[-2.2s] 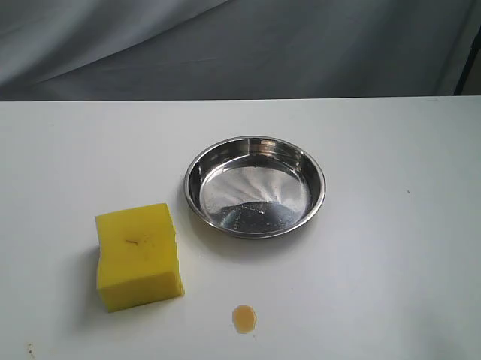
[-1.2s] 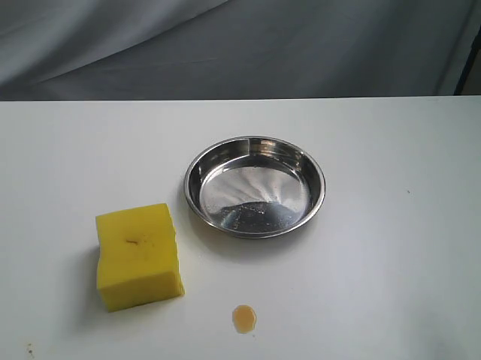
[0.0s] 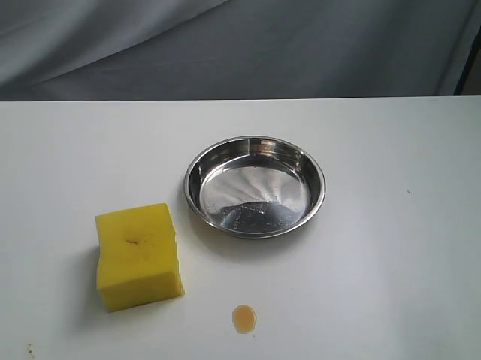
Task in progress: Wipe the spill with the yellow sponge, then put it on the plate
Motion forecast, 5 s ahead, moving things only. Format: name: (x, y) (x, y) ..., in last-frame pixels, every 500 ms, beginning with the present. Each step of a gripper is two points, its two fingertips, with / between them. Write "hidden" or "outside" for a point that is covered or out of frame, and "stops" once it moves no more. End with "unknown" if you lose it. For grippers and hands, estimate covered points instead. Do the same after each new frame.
robot's right gripper: outside outside outside (392, 6)/(392, 6) (299, 105)/(299, 105) (205, 128)/(205, 128) (136, 174)/(198, 142) (93, 232)/(155, 178) (100, 263)/(157, 208) (110, 272)/(164, 225) (140, 254)/(147, 248)

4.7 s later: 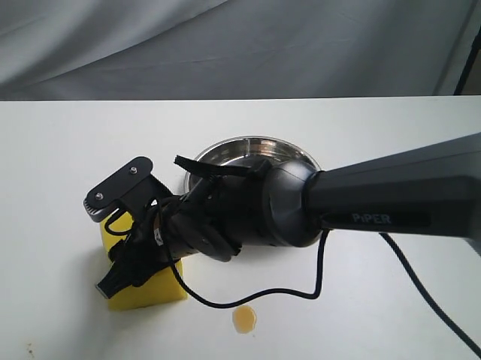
yellow sponge: (143, 259) (142, 259) (130, 271) (125, 267) (130, 239) (134, 211) (139, 218) (144, 246) (148, 275) (152, 295) (193, 311)
robot's right gripper: (123, 266)/(158, 235) (142, 251)/(143, 249) (122, 227)/(133, 217) (113, 280)/(172, 236) (133, 267)/(142, 260) (126, 195)/(131, 193) (152, 239)/(156, 236) (154, 288)/(157, 285) (162, 293)/(165, 290) (159, 283)/(161, 279) (200, 304)/(202, 300)

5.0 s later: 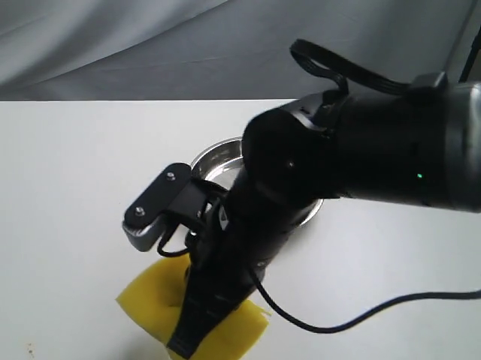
yellow sponge: (193, 311) (196, 318) (200, 326) (210, 331) (233, 334) (255, 336) (218, 330) (167, 322) (156, 320) (203, 327) (193, 331)
robot's right gripper: (200, 304)/(202, 300) (264, 328)/(266, 324) (255, 342)/(257, 339) (176, 315)/(178, 312) (176, 289)/(178, 286) (265, 334)/(267, 331) outside (139, 323)/(142, 321) (182, 315)/(184, 312) (274, 327)/(275, 324) (207, 340)/(208, 337)

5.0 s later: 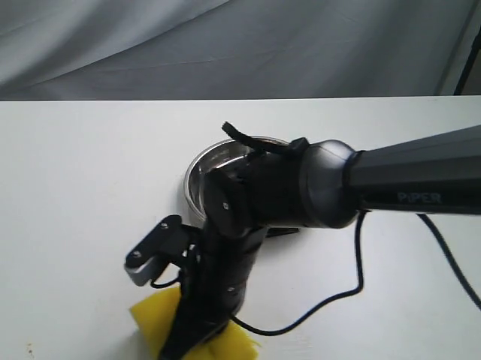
yellow sponge: (193, 331) (129, 315) (162, 310) (201, 321) (200, 339) (165, 317) (183, 273) (186, 308) (297, 353) (192, 357) (107, 334)
robot's right gripper: (207, 340)/(208, 337) (98, 313)/(100, 310) (172, 296)/(173, 293) (300, 341)/(301, 337) outside (160, 318)/(162, 316) (193, 270)/(194, 268) (198, 307)/(199, 305) (311, 356)/(312, 353) outside (119, 335)/(120, 332)

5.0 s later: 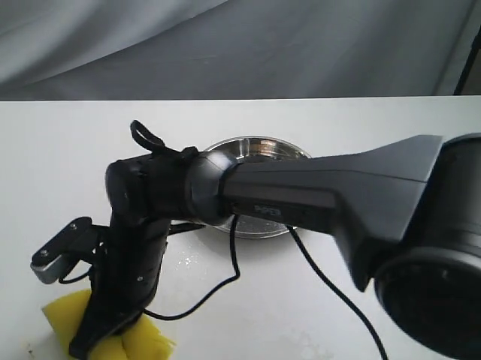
yellow sponge: (107, 334) (126, 231) (107, 124) (191, 150) (242, 173) (246, 187) stops
robot's right gripper: (119, 335)/(120, 332) (132, 223)/(134, 221) (121, 119)/(123, 117) (241, 139)/(243, 138) (226, 175)/(257, 157) (227, 148)/(272, 122) (324, 118)/(343, 109) outside outside outside outside

